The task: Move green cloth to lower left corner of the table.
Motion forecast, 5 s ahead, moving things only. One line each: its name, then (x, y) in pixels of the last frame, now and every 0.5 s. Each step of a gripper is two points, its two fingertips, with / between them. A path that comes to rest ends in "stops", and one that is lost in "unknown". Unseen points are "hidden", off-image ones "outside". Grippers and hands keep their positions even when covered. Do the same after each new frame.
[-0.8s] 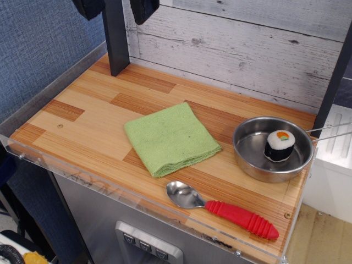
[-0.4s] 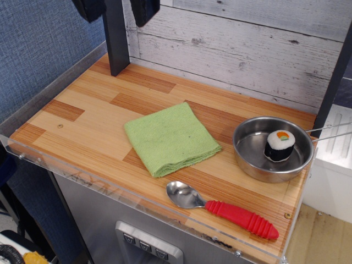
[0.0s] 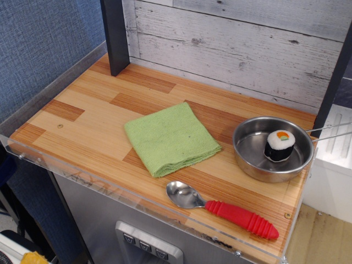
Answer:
green cloth: (172, 139) (172, 139) (172, 139) (172, 139) (172, 139) (172, 132) (172, 125) (157, 114) (133, 107) (108, 113) (83, 126)
black robot gripper: outside outside (119, 73)/(157, 74) (149, 102)/(185, 105) (154, 119)/(188, 127) (154, 121)/(187, 129) (155, 123)/(186, 132) (140, 116)/(171, 123) (116, 110)/(147, 114) (90, 117)/(123, 120) (64, 131)/(100, 132)

